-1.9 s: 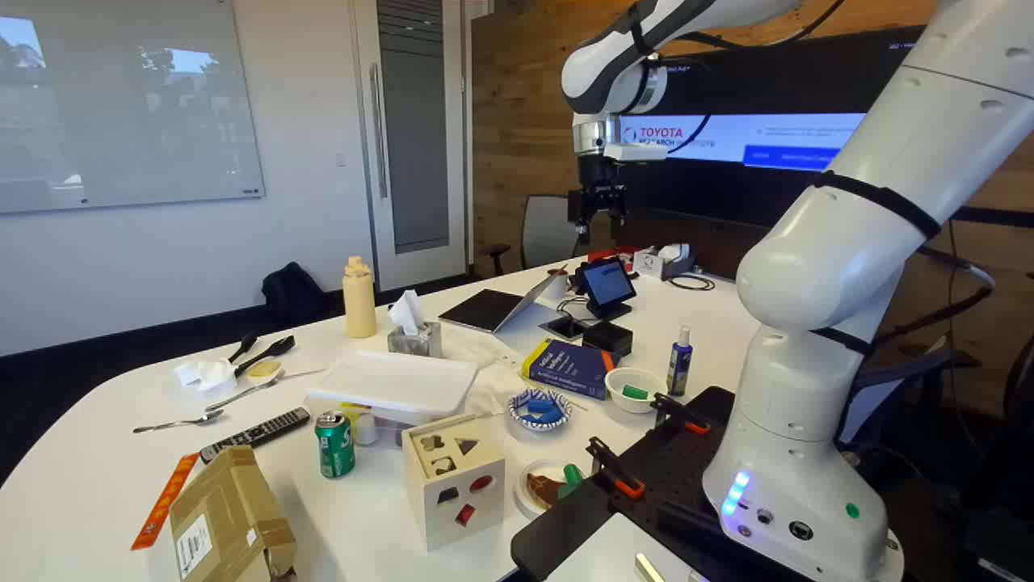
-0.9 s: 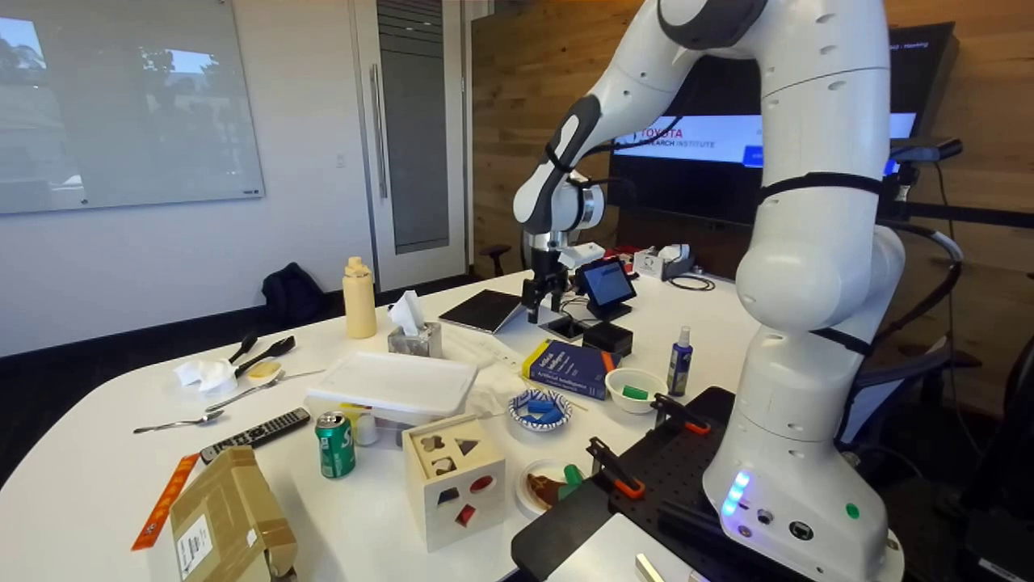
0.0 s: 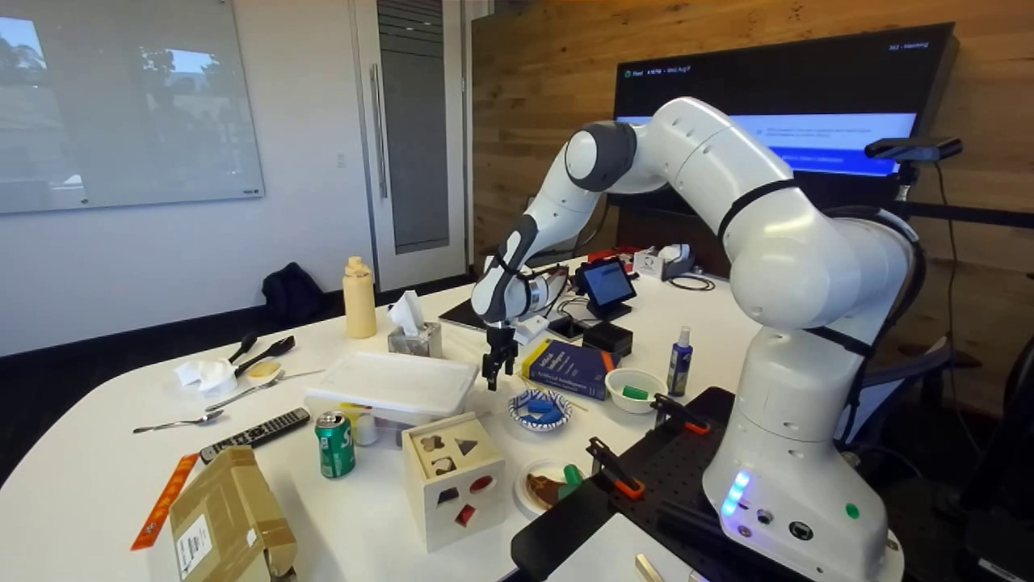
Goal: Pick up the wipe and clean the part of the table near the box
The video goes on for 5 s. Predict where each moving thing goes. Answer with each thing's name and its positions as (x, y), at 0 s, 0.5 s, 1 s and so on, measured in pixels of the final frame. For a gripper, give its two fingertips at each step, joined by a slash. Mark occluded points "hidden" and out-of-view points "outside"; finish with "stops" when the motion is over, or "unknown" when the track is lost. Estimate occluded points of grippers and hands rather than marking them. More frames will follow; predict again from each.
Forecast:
white wipe: (489, 399) (491, 399) (500, 394) (509, 389) (519, 383) (526, 428) (532, 467) stops
gripper: (508, 374)/(494, 388) (502, 383)/(495, 391) (500, 384)/(500, 385) (502, 366)/(502, 367) (522, 372)/(522, 372) (516, 411)/(516, 411) (531, 458)/(531, 458) (537, 461)/(537, 462) (533, 450)/(533, 450) (516, 451)/(515, 451) (521, 454)/(521, 455)

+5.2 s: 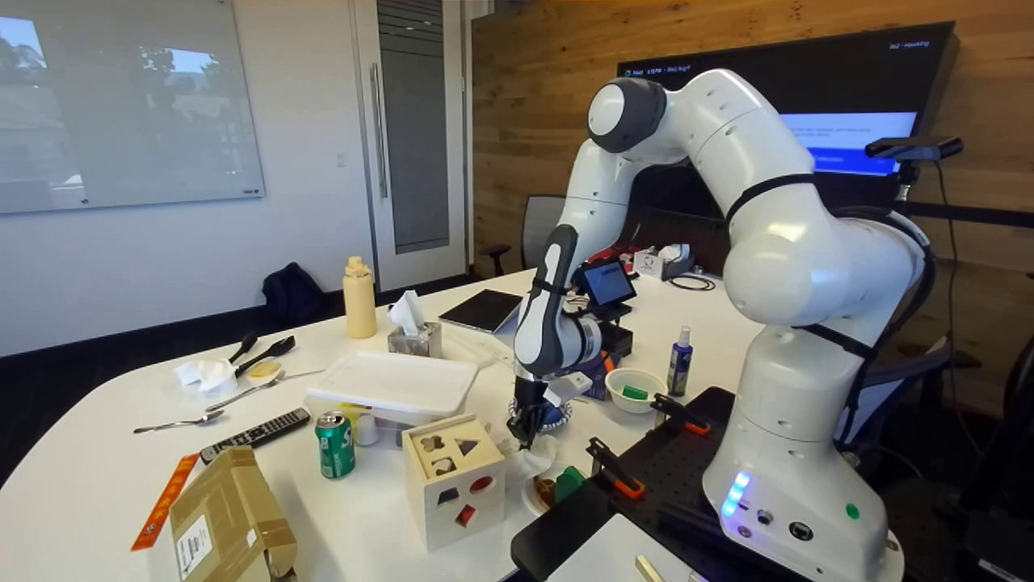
gripper: (525, 452)/(525, 452) (526, 446)/(525, 447) (511, 448)/(511, 448) (509, 452)/(508, 452) (516, 449)/(516, 449) (515, 445)/(514, 445) (507, 459)/(506, 459) (517, 466)/(517, 466) (520, 462)/(520, 462) (512, 461)/(512, 462) (526, 473)/(525, 473)

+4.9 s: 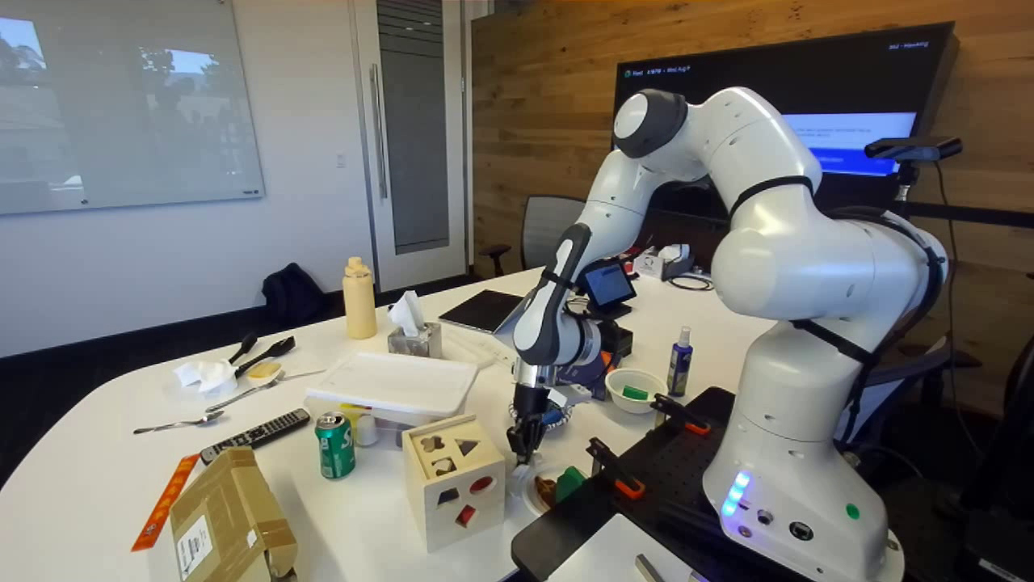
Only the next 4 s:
white wipe: (523, 477) (529, 462) (530, 449) (522, 444) (496, 391) (498, 353) (497, 377) (492, 387) (490, 391)
gripper: (522, 471)/(522, 471) (534, 460)/(534, 460) (533, 447)/(532, 448) (523, 439)/(523, 439) (500, 380)/(500, 380) (509, 341)/(509, 341) (505, 368)/(505, 368) (497, 370)/(494, 373) (499, 359)/(484, 371)

